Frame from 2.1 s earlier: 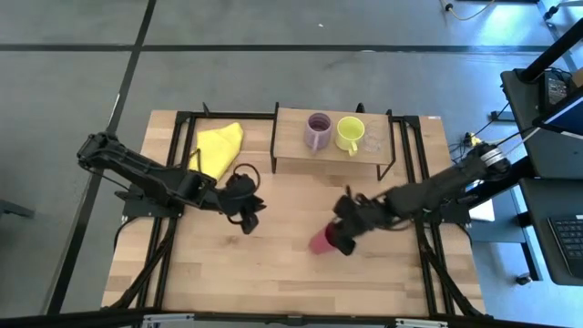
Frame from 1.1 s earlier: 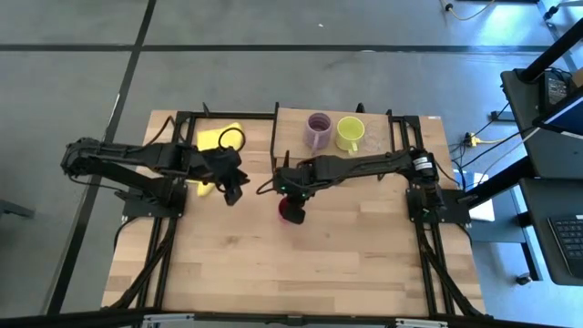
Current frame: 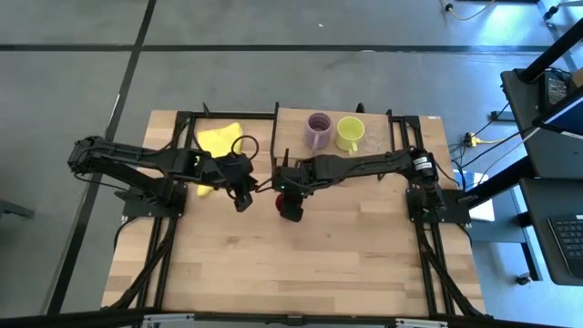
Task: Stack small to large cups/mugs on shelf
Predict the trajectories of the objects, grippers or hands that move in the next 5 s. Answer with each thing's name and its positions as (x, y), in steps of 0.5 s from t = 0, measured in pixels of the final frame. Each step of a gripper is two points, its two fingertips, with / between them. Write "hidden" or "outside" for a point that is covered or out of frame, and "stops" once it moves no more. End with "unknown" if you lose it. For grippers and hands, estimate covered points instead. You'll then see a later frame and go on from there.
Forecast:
pink plastic cup: (287, 207) (287, 207) (287, 207) (287, 207) (287, 207) (286, 210) (286, 207) (287, 205) (271, 145) (276, 122) (279, 119)
robot's left gripper: (259, 183)/(260, 187) (261, 183)/(262, 187) (270, 192)/(272, 195) (276, 198)/(279, 201) (276, 197)/(279, 200) (272, 198)/(276, 202) (274, 199)/(275, 201) (276, 197)/(277, 197) (255, 133)/(255, 133) (264, 109)/(264, 109) (271, 103)/(271, 103)
robot's right gripper: (287, 199)/(289, 192) (282, 178)/(285, 170) (304, 156)/(309, 149) (312, 154)/(317, 147) (312, 155)/(317, 148) (312, 155)/(317, 148) (312, 155)/(317, 148) (314, 155)/(319, 148) (314, 160)/(320, 153) (314, 177)/(320, 171) (314, 184)/(321, 179)

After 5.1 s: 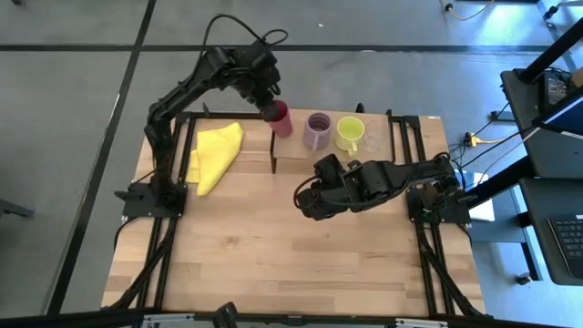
robot's left gripper: (272, 105)/(272, 105) (277, 105)/(277, 105) (279, 107)/(279, 107) (279, 106)/(280, 108) (281, 101)/(282, 103) (254, 73)/(255, 75) (289, 147)/(289, 149) (240, 153)/(240, 154) (225, 162)/(225, 164) (225, 171)/(226, 172) (226, 174)/(227, 176)
robot's right gripper: (314, 185)/(321, 180) (316, 187)/(323, 183) (321, 195)/(328, 191) (318, 189)/(325, 184) (317, 181)/(324, 177) (316, 155)/(322, 148) (301, 191)/(303, 181) (360, 183)/(357, 175) (369, 182)/(368, 174) (374, 189)/(372, 182) (368, 194)/(367, 187)

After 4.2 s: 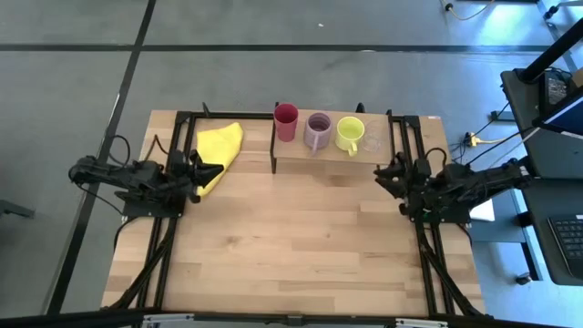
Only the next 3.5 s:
robot's right gripper: (374, 180)/(373, 172) (369, 193)/(367, 186) stops

